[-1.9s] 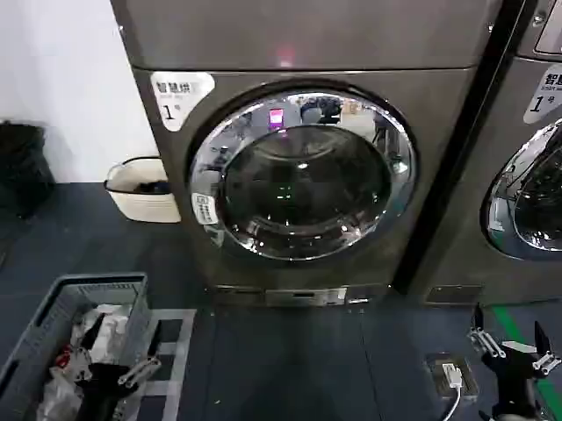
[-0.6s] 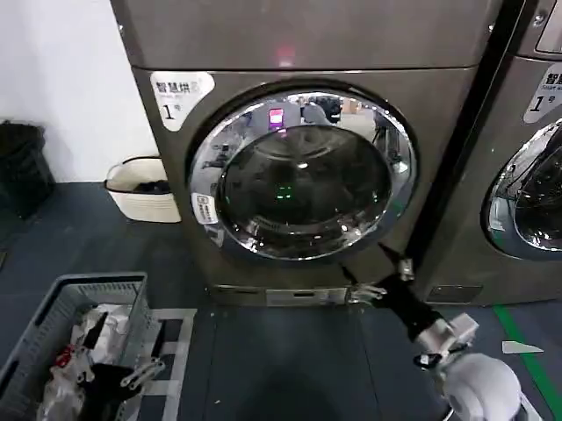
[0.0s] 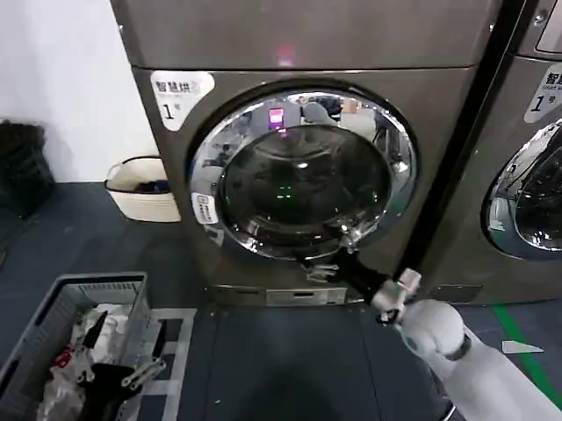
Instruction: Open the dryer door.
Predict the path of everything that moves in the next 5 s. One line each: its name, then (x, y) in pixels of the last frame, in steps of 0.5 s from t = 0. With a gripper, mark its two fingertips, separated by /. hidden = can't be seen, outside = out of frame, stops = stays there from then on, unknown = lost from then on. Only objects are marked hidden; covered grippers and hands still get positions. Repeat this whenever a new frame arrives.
round glass dryer door with chrome rim: (301, 176) (301, 176) (301, 176) (301, 176) (301, 178) (297, 186) (293, 198) (302, 219) (319, 241) (344, 259) (365, 272)
left gripper: (106, 310)/(164, 322) (106, 310)/(164, 320) (105, 309)/(164, 318) (104, 309)/(164, 318) (103, 304)/(163, 312) (96, 285)/(154, 292) (86, 260)/(140, 266) (109, 242)/(159, 253) (147, 232)/(192, 253) (203, 245)/(239, 282) (253, 257)/(283, 307)
right gripper: (293, 256)/(323, 225) (256, 246)/(281, 217) (220, 243)/(245, 210) (197, 236)/(225, 203) (185, 243)/(214, 205) (183, 270)/(211, 222) (184, 307)/(212, 246) (218, 359)/(233, 276) (266, 403)/(263, 306) (320, 414)/(303, 333) (368, 413)/(347, 340)

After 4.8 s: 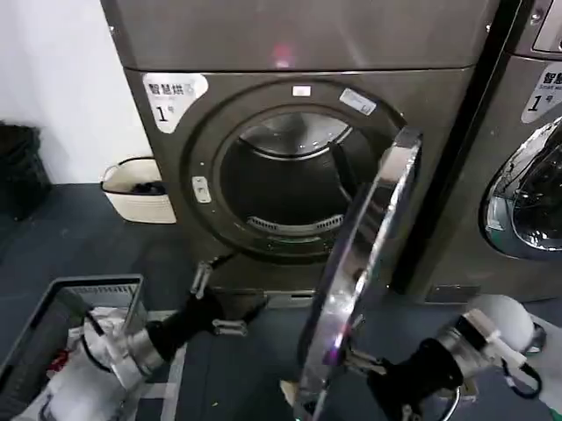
round glass dryer door with chrome rim: (358, 270) (375, 275) (379, 276) (405, 280) (443, 282) (479, 282) (494, 277) (510, 266) (525, 237) (528, 213) (529, 217)
left gripper: (237, 253)/(268, 299) (276, 264)/(307, 318) (300, 262)/(331, 318) (328, 260)/(359, 320) (373, 264)/(406, 327) (418, 266)/(452, 331) (450, 256)/(482, 318) (474, 237)/(506, 294) (469, 212)/(499, 260) (448, 201)/(474, 242) (449, 201)/(477, 243)
right gripper: (353, 419)/(327, 349) (390, 401)/(379, 326) (421, 315)/(423, 259) (514, 300)/(523, 250) outside outside outside outside outside outside outside

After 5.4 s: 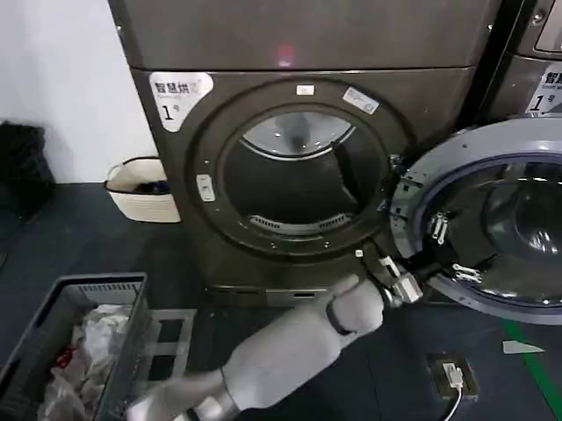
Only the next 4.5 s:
left gripper: (465, 210)/(496, 255) (418, 221)/(445, 269) (323, 247)/(354, 292) (244, 277)/(278, 310) (172, 306)/(209, 326) (123, 329)/(158, 339) (108, 341)/(133, 350) (93, 353)/(109, 361) (97, 356)/(112, 362) (101, 357)/(113, 362)

